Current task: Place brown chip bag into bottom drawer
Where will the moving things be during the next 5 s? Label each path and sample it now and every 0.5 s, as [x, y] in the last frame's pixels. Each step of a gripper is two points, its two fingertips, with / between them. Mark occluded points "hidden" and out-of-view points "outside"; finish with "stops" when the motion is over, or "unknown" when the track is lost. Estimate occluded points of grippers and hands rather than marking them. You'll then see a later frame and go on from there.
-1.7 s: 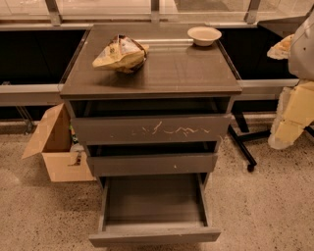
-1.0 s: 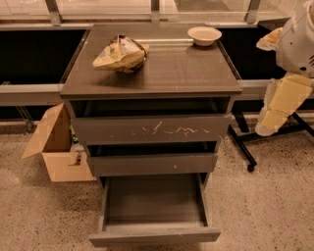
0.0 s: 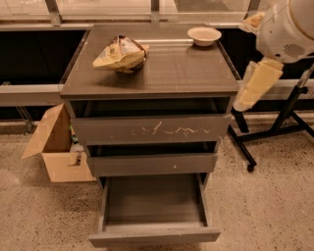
robot gripper: [240, 26]/[239, 107] [217, 13]/[216, 90] [194, 0]/[192, 73] [180, 0]/[179, 72] [172, 3]/[171, 74] [155, 13]/[158, 78] [141, 20]/[146, 80] [132, 24]/[137, 82] [128, 29]/[133, 76] [125, 34]/[129, 66] [121, 39]/[125, 56]

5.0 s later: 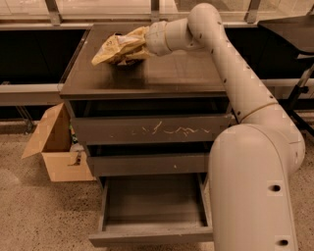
brown chip bag: [121, 50] [118, 45] [116, 39] [112, 34] [104, 28] [93, 41] [87, 53] [85, 67] [81, 99] [89, 143] [95, 165]
robot gripper: [121, 39]/[125, 56] [119, 32]/[123, 47] [117, 25]/[121, 38] [113, 17]/[117, 29] [104, 7]/[110, 18] [95, 22]/[101, 34] [89, 32]/[94, 45] [85, 46]/[91, 59] [78, 76]/[84, 89] [87, 125]/[93, 137] [93, 149]/[99, 160]

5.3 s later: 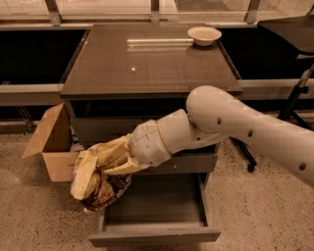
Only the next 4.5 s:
brown chip bag: [101, 177] [116, 200] [132, 205] [147, 201] [160, 199] [162, 198] [169, 196] [176, 192] [179, 191] [184, 213]
robot gripper: [99, 161]/[104, 172] [115, 186]/[119, 195] [130, 193]/[134, 201] [145, 191]/[149, 198] [158, 188]/[161, 196] [160, 188]/[163, 195] [168, 186]/[171, 193] [175, 183]/[178, 190] [178, 182]/[182, 189] [184, 177]/[181, 191]

